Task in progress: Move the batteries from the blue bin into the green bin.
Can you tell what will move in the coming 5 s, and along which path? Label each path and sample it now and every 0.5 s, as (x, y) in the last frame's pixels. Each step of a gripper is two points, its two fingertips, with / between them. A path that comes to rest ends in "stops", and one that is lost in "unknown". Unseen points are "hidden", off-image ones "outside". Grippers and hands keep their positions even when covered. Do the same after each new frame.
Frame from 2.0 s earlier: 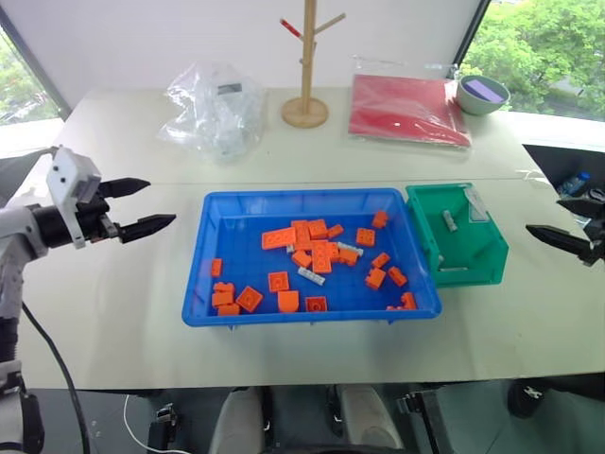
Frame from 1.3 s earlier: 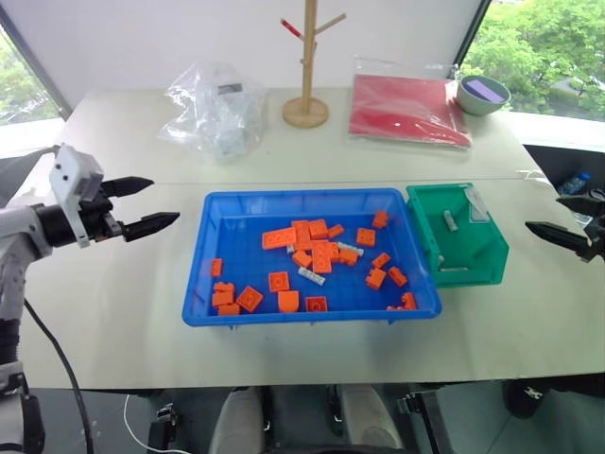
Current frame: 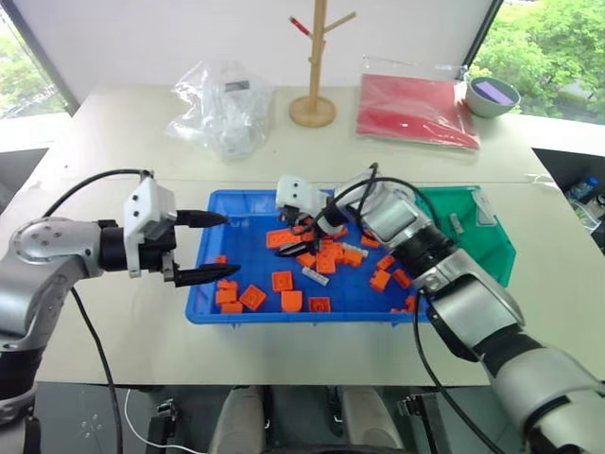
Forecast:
small grey battery: hidden (298, 250) hidden (292, 248) (290, 245) (326, 231) (452, 208) (438, 251) hidden hidden hidden
wide orange brick: (283, 237) (279, 237) (250, 254) (251, 255) (249, 255) (249, 255) (250, 256) (247, 256) (253, 253) stops
left gripper: (229, 220)/(241, 268) (226, 216)/(240, 263) (228, 210)/(241, 257) (235, 208)/(247, 256) (237, 206)/(249, 253) (241, 204)/(253, 250) (246, 205)/(257, 252) (253, 202)/(262, 249) (256, 210)/(264, 257) stops
right gripper: (283, 221)/(274, 253) (277, 226)/(271, 248) (246, 245)/(241, 272) (282, 240)/(278, 264) (288, 240)/(284, 260) (324, 222)/(317, 245) (452, 183)/(432, 206) (424, 192)/(398, 223) (325, 257)/(309, 294) (320, 256)/(313, 271) (313, 249)/(308, 268)

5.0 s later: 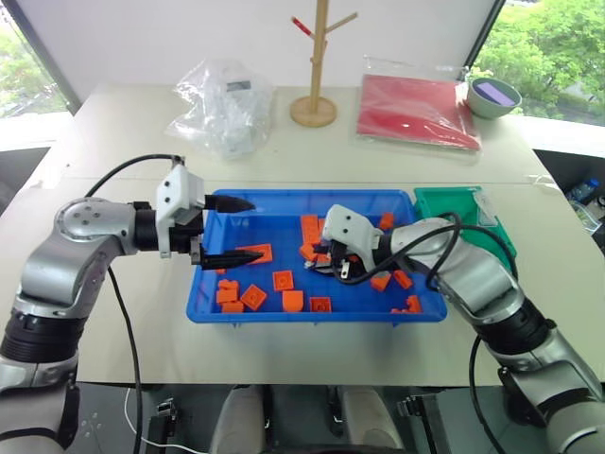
long grey battery: (319, 268) (321, 269) (333, 268) (347, 268) (345, 268) (348, 266) (468, 215) (456, 258) hidden hidden hidden
left gripper: (255, 206)/(264, 254) (256, 206)/(264, 253) (254, 209)/(263, 257) (255, 210)/(264, 258) (260, 207)/(268, 255) (261, 210)/(268, 257) (241, 203)/(252, 248) (243, 204)/(254, 249) (244, 203)/(256, 249) stops
right gripper: (313, 249)/(308, 268) (310, 261)/(304, 277) (321, 261)/(316, 274) (343, 243)/(335, 276) (338, 257)/(331, 286) (337, 260)/(334, 269) (460, 214)/(455, 219) (423, 193)/(402, 218) (400, 212)/(382, 231) (376, 231)/(362, 245) (359, 243)/(345, 259)

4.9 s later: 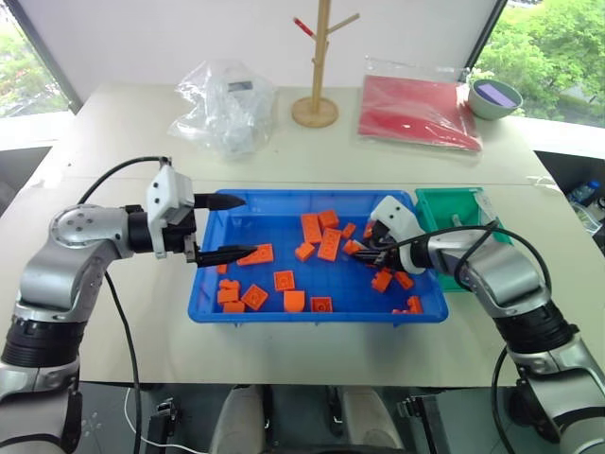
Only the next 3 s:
long grey battery: (366, 250) (336, 271) (342, 257) (342, 257) (351, 247) (404, 217) (464, 259)
small orange brick: (372, 262) (340, 289) stops
small orange brick: (353, 248) (326, 274) (335, 272) stops
right gripper: (362, 242)/(350, 253) (345, 248)/(325, 281) (359, 233)/(341, 265) (347, 239)/(334, 260) (353, 239)/(341, 254) (402, 204)/(392, 216) (465, 213)/(439, 236)

